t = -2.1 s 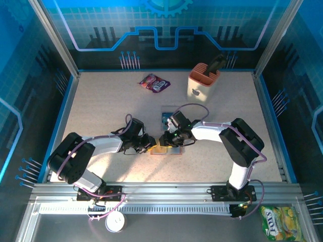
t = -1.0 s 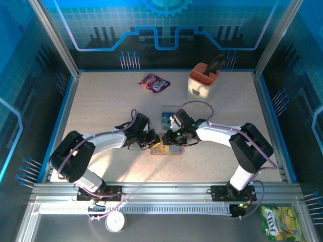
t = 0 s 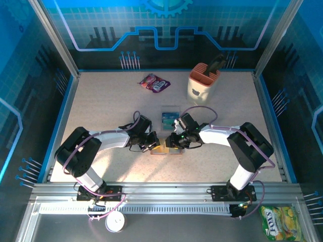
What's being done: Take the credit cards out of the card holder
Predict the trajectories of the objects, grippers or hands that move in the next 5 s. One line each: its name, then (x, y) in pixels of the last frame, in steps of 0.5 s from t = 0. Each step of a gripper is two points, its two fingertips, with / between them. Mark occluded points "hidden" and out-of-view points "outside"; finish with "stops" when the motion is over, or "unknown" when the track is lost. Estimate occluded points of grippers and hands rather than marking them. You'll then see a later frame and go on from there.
gold credit card: (163, 145) (163, 145) (163, 145) (163, 146) (163, 145) (165, 144) (169, 141) (174, 136) (176, 123) (174, 110) (172, 103)
robot's left gripper: (159, 146)/(159, 146) (159, 146)/(159, 146) (157, 146)/(158, 145) (157, 146)/(157, 146) (157, 146)/(158, 146) (157, 146)/(158, 146) (157, 146)/(158, 146) (156, 145)/(157, 145) (154, 144)/(156, 143) (148, 140)/(151, 139) (146, 139)/(149, 138)
robot's right gripper: (166, 146)/(170, 147) (166, 146)/(170, 147) (166, 147)/(170, 147) (166, 146)/(170, 147) (165, 145)/(167, 145) (167, 144)/(168, 144) (171, 143)/(172, 143) (177, 139)/(178, 139) (179, 123)/(179, 122) (176, 108)/(176, 108) (173, 102)/(173, 102)

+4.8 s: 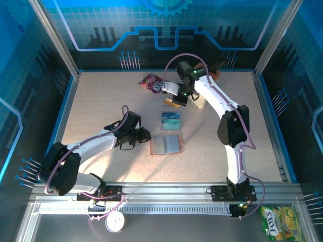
gold credit card: (172, 103) (172, 104) (171, 108) stops
robot's left gripper: (147, 139)/(150, 138) (143, 137)/(146, 136) (140, 136)/(142, 134) (138, 136)/(141, 134) (138, 138)/(141, 136) (138, 137)/(141, 136) (138, 138)/(141, 136) (138, 138)/(141, 136) (141, 137)/(143, 135) (148, 141)/(151, 140) (152, 148)/(153, 147)
robot's right gripper: (174, 103)/(174, 102) (173, 104)/(173, 104) (173, 105)/(174, 102) (173, 112)/(174, 103) (174, 115)/(175, 104) (173, 109)/(175, 98) (170, 96)/(173, 85) (169, 103)/(171, 92) (169, 103)/(172, 92) (165, 117)/(170, 108) (163, 128)/(168, 126)

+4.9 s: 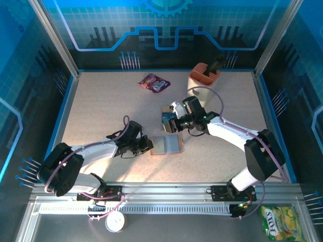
robot's left gripper: (152, 148)/(153, 147) (151, 149)/(152, 149) (151, 150)/(151, 150) (150, 150)/(151, 150) (150, 150)/(150, 150) (150, 150)/(150, 150) (153, 145)/(155, 144) (159, 144)/(161, 143) (162, 142)/(164, 141) (171, 140)/(173, 139) (176, 142)/(180, 140)
robot's right gripper: (165, 127)/(170, 124) (157, 137)/(162, 136) (155, 141)/(159, 141) (154, 143)/(160, 143) (157, 146)/(162, 146) (160, 146)/(165, 146) (164, 146)/(167, 146) (164, 145)/(167, 146) (165, 140)/(169, 141) (176, 132)/(179, 133) (178, 135)/(181, 136)

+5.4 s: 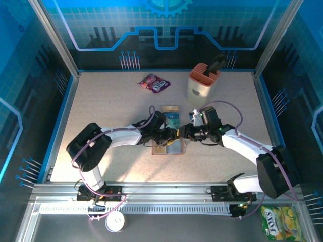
robot's left gripper: (174, 141)/(179, 138) (162, 141)/(166, 138) (154, 142)/(157, 140) (155, 145)/(155, 145) (154, 146)/(154, 146) (154, 147)/(154, 147) (154, 147)/(154, 147) (153, 147)/(154, 147) (155, 144)/(155, 144) (157, 145)/(157, 144) (157, 145)/(158, 145)
robot's right gripper: (178, 134)/(181, 135) (170, 138)/(174, 139) (161, 140)/(165, 141) (161, 141)/(165, 142) (161, 142)/(165, 143) (161, 144)/(166, 145) (161, 145)/(165, 146) (163, 145)/(168, 146) (164, 144)/(169, 144) stops

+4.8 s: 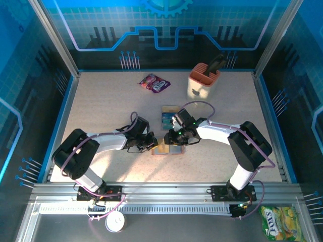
gold credit card: (164, 145) (164, 145) (164, 145) (164, 145) (165, 145) (169, 141) (174, 134) (175, 121) (174, 112) (173, 106) (171, 107)
robot's left gripper: (157, 145)/(157, 145) (158, 145)/(158, 145) (158, 145)/(158, 145) (158, 145)/(158, 145) (158, 145)/(158, 145) (157, 146)/(157, 146) (155, 146)/(155, 146) (153, 145)/(154, 145) (151, 145)/(153, 144) stops
robot's right gripper: (166, 143)/(170, 144) (166, 144)/(170, 145) (166, 145)/(170, 145) (167, 145)/(169, 146) (167, 143)/(168, 144) (171, 142)/(172, 142) (177, 134)/(177, 134) (178, 121)/(178, 121) (177, 112)/(177, 111) (174, 104)/(174, 104) (175, 107)/(175, 104)

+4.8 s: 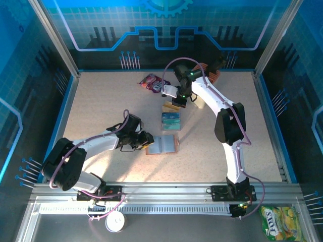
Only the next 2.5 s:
robot's left gripper: (149, 145)/(153, 142) (147, 145)/(152, 142) (133, 138)/(145, 131) (117, 130)/(133, 125) (103, 117)/(121, 115) (102, 115)/(119, 113)
robot's right gripper: (174, 105)/(174, 105) (176, 109)/(177, 105) (182, 118)/(190, 106) (200, 122)/(215, 114) (211, 115)/(228, 114) (211, 118)/(228, 116)

